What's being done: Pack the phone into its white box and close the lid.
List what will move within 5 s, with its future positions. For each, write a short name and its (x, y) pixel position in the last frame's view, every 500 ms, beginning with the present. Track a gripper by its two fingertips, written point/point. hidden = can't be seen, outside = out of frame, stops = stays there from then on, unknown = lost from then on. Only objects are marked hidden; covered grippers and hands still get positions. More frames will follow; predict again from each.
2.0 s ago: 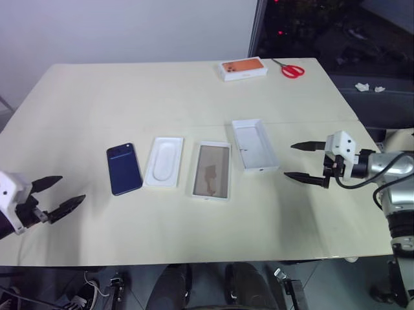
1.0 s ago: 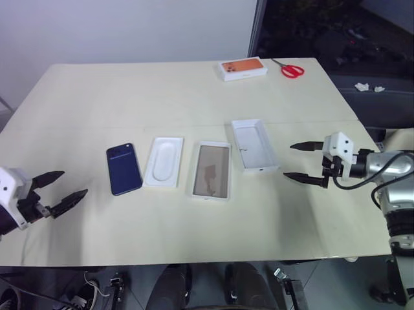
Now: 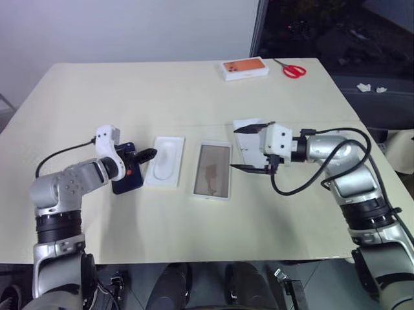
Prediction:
white molded insert tray: (164, 161) (164, 161) (175, 163) (176, 162) (177, 160) (199, 164) (208, 163) (209, 165) stops
left gripper: (156, 150)/(157, 152) (168, 154)/(163, 158) (168, 162)/(166, 165) (168, 163)/(166, 165) (167, 161)/(166, 163) (195, 164)/(193, 166) (210, 161)/(209, 165) (184, 153)/(192, 162) (158, 145)/(174, 159) (154, 145)/(172, 161) (155, 147)/(173, 163)
right gripper: (234, 131)/(230, 165) (230, 130)/(226, 162) (228, 129)/(223, 162) (228, 129)/(223, 162) (230, 132)/(226, 164) (246, 139)/(241, 170) (252, 144)/(247, 171) (235, 146)/(233, 161) (218, 147)/(218, 151) (210, 160)/(210, 162) (207, 161)/(207, 163)

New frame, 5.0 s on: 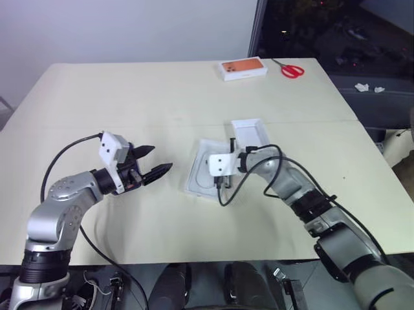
dark blue phone: (124, 169) (124, 169) (124, 169) (123, 169) (121, 170) (122, 169) (124, 169) (133, 167) stops
left gripper: (155, 147)/(173, 163) (154, 149)/(171, 167) (157, 150)/(175, 166) (141, 151)/(157, 163) (117, 153)/(128, 160) (117, 155)/(119, 161) (119, 157)/(113, 163) (124, 155)/(121, 165) (128, 154)/(123, 167) (133, 158)/(127, 169) (138, 161)/(132, 170)
right gripper: (207, 161)/(207, 163) (226, 152)/(226, 154) (229, 162)/(229, 164) (212, 154)/(212, 156) (189, 145)/(189, 147) (162, 160)/(162, 162) (140, 172)/(140, 174) (146, 169)/(146, 172) (149, 167)/(149, 170) (148, 169)/(148, 172) (146, 171)/(146, 174)

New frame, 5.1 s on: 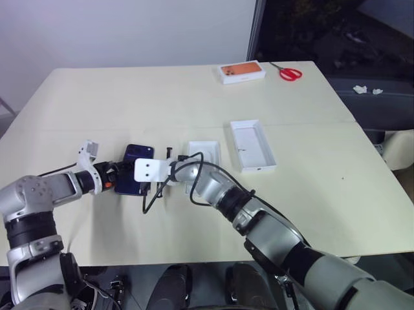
dark blue phone: (135, 170) (138, 172) (142, 175) (143, 175) (146, 173) (159, 164) (157, 157) (156, 150) (153, 152) stops
left gripper: (138, 162)/(133, 170) (138, 168)/(134, 174) (139, 175)/(136, 179) (140, 177)/(138, 180) (141, 174)/(140, 177) (154, 165)/(152, 169) (152, 159)/(150, 162) (150, 152)/(148, 156) stops
right gripper: (146, 172)/(146, 174) (145, 171)/(145, 173) (144, 170)/(144, 172) (149, 153)/(147, 163) (186, 135)/(177, 162) (220, 151)/(217, 181) (211, 162)/(207, 191) (201, 172)/(197, 201) (200, 179)/(197, 199) (201, 188)/(200, 199) (202, 190)/(201, 200)

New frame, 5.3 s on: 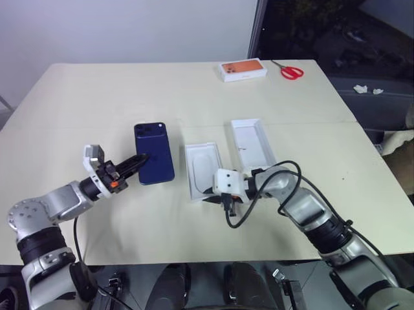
dark blue phone: (154, 153) (156, 154) (172, 166) (187, 172) (196, 174) (195, 176) (194, 176) (194, 176) (194, 176) (206, 176) (220, 176)
white molded insert tray: (205, 170) (196, 176) (194, 176) (194, 176) (194, 176) (194, 176) (194, 176) (194, 176) (194, 176) (206, 176) (220, 176)
white box base with brown interior: (205, 172) (196, 177) (194, 178) (194, 178) (194, 178) (194, 178) (194, 178) (194, 178) (194, 178) (206, 177) (220, 177)
left gripper: (149, 156)/(148, 159) (151, 156)/(150, 159) (167, 167)/(165, 170) (182, 172)/(180, 176) (187, 163)/(185, 179) (182, 165)/(179, 176) (172, 160)/(168, 163) (168, 167)/(165, 170) (165, 174)/(163, 176) (188, 174)/(186, 176) (203, 175)/(201, 177)
right gripper: (203, 192)/(202, 200) (191, 190)/(188, 215) (217, 165)/(213, 190) (229, 156)/(224, 180) (231, 154)/(226, 177) (230, 152)/(224, 176) (224, 151)/(218, 172) (219, 163)/(216, 174) (214, 174)/(214, 176) (225, 179)/(225, 180) (238, 177)/(238, 179)

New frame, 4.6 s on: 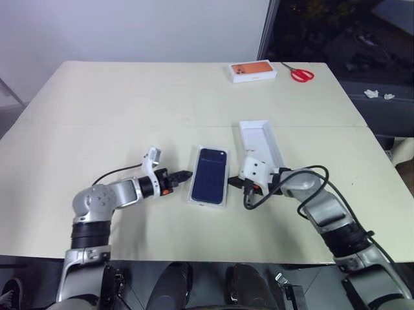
dark blue phone: (210, 176) (223, 176) (220, 176) (219, 176) (215, 176) stops
white molded insert tray: (210, 176) (223, 176) (220, 176) (219, 176) (216, 176) stops
white box base with brown interior: (209, 176) (223, 177) (221, 178) (219, 177) (217, 177) stops
white box lid with blue phone picture: (261, 147) (261, 147) (257, 147) (256, 146) (254, 145) (254, 145) (254, 143) (244, 131) (196, 101) (175, 121) (166, 167)
left gripper: (193, 173)/(191, 175) (205, 176)/(203, 178) (200, 178)/(198, 180) (176, 161)/(183, 169) (159, 150)/(173, 162) (163, 151)/(177, 162) (164, 152)/(179, 162) (164, 152)/(179, 161) (161, 150)/(175, 159) (137, 138)/(150, 147) (148, 154)/(148, 156)
right gripper: (228, 180)/(228, 181) (240, 177)/(240, 179) (240, 178)/(240, 180) (238, 154)/(237, 163) (235, 130)/(233, 148) (237, 144)/(231, 156) (237, 152)/(231, 155) (226, 139)/(225, 141) (193, 118)/(196, 120) (176, 137)/(180, 140) (167, 174)/(171, 177)

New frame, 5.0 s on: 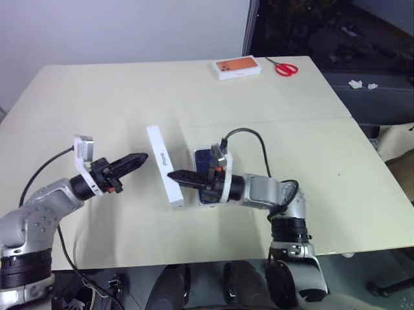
white box base with brown interior: (214, 177) (214, 177) (217, 177) (217, 177) (217, 177) (217, 177) (217, 177) (219, 177) (221, 176) (225, 177) (226, 178)
white box lid with blue phone picture: (166, 167) (179, 172) (204, 168) (213, 174) (214, 174) (215, 174) (217, 174) (219, 174) (221, 174) (225, 175) (226, 176)
left gripper: (148, 154)/(148, 156) (169, 167)/(169, 169) (188, 165)/(188, 167) (195, 167)/(195, 169) (179, 170)/(179, 172) (195, 178)/(195, 180) (197, 176)/(197, 178) (198, 172)/(198, 174) (200, 170)/(199, 172) (203, 170)/(203, 172) (205, 171)/(204, 173)
right gripper: (167, 174)/(171, 177) (176, 174)/(180, 176) (219, 157)/(216, 161) (235, 159)/(229, 176) (234, 156)/(233, 161) (233, 161)/(233, 163) (233, 162)/(233, 164) (235, 164)/(235, 166) (238, 167)/(238, 169) (240, 168)/(240, 170) (242, 169)/(242, 170)

